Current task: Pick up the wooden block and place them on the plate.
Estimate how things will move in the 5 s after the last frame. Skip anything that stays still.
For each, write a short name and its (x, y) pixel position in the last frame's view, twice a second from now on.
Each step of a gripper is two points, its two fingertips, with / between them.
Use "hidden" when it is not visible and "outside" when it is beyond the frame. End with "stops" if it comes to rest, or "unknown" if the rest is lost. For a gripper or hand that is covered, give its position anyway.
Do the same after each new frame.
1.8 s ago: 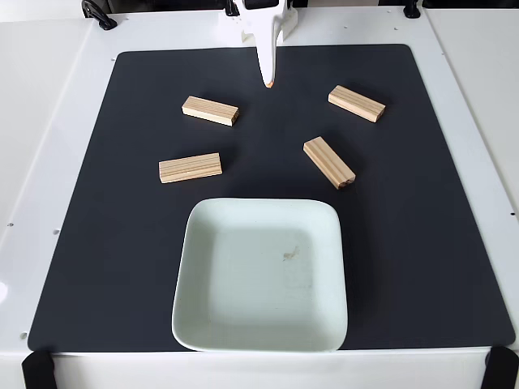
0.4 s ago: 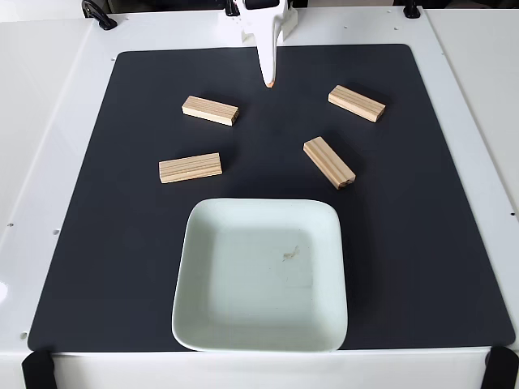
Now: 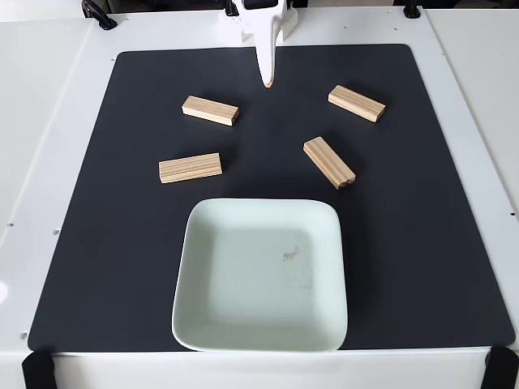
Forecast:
gripper: (267, 91)/(267, 90) (266, 58)/(265, 56) outside outside (329, 24)/(333, 22) (327, 67)/(364, 47) (330, 86)/(363, 63) (349, 96)/(379, 72) (350, 112)/(381, 89) (353, 109)/(382, 86) (348, 112)/(377, 89)

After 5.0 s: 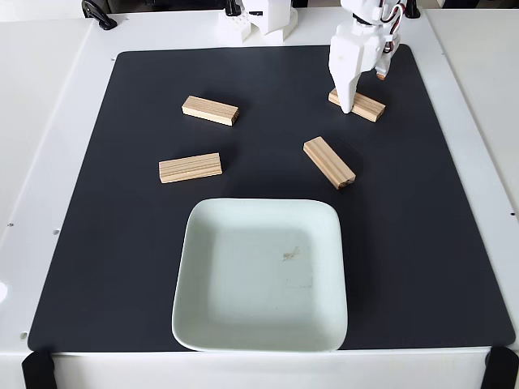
wooden block: (357, 104) (362, 102) (486, 22) (440, 83) (350, 178) (261, 274) (245, 274) (234, 274) (248, 277) (264, 297) (267, 301)
gripper: (348, 112)/(377, 89) (348, 112)/(355, 107) (511, 71)/outside (458, 82)/(470, 56) (285, 270)/(284, 270) (270, 268)/(269, 274) (245, 269)/(242, 275) (242, 269)/(239, 275) (257, 274)/(254, 280) (270, 272)/(260, 303) (275, 270)/(275, 272)

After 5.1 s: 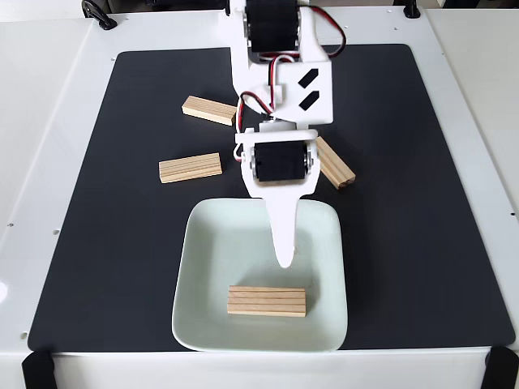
wooden block: (329, 163) (329, 163) (329, 163) (329, 163) (329, 163) (329, 163) (329, 163) (329, 163) (330, 163) (336, 159) (361, 121)
gripper: (285, 263)/(285, 263) (356, 149)/(356, 149) (320, 95)/(321, 95) (299, 133)/(317, 127) (292, 150)/(343, 132) (299, 170)/(350, 151) (321, 166)/(370, 145) (321, 166)/(369, 146) (320, 166)/(366, 146) (317, 165)/(327, 161) (342, 140)/(356, 139)

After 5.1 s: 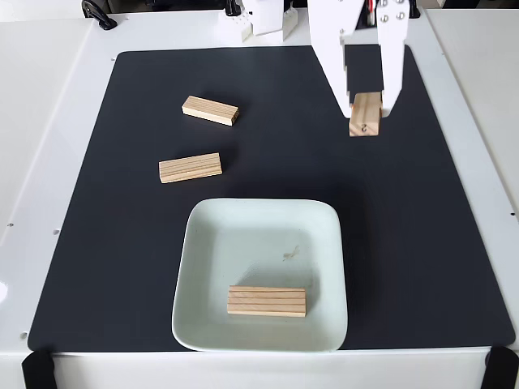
wooden block: (366, 113) (387, 117) (230, 280) (248, 280) (251, 286) (247, 289) (240, 301) (242, 312) (246, 308) stops
gripper: (351, 121)/(366, 120) (382, 109)/(392, 101) (247, 270)/(243, 272) (258, 268)/(255, 272) (261, 280)/(258, 285) (259, 280)/(256, 285) (249, 286)/(246, 292) (249, 285)/(233, 315) (259, 226)/(256, 228) (282, 66)/(282, 66) (216, 62)/(216, 62)

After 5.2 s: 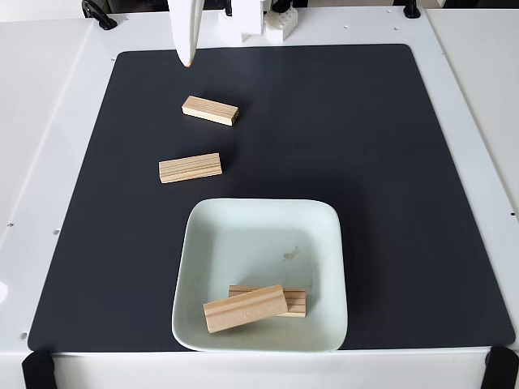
wooden block: (191, 168) (191, 168) (191, 168) (191, 168) (191, 168) (191, 160) (218, 159) (255, 190) (261, 246) (263, 276) (256, 267)
gripper: (190, 68)/(190, 68) (174, 139)/(174, 139) (175, 151)/(177, 170) (185, 157)/(186, 177) (192, 161)/(193, 182) (196, 162)/(196, 169) (207, 148)/(208, 154) (249, 183)/(249, 187) (258, 246)/(258, 252) (259, 252)/(258, 259) (259, 252)/(255, 281)

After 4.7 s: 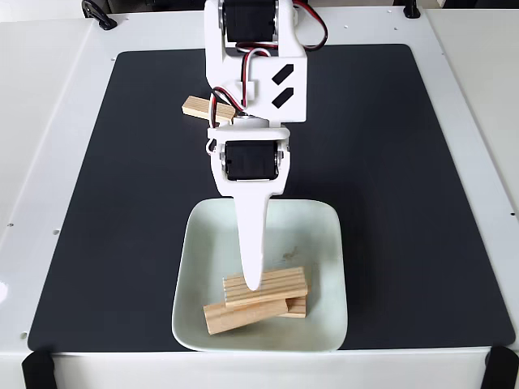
wooden block: (265, 287) (253, 261) stops
gripper: (259, 253)/(256, 273) (258, 244)/(254, 271) (253, 138)/(253, 139) (236, 83)/(236, 83) (224, 107)/(224, 107) (224, 108)/(224, 108) (200, 109)/(200, 109) (211, 117)/(227, 106) (201, 105)/(218, 93) (193, 93)/(211, 83) (189, 119)/(207, 110)

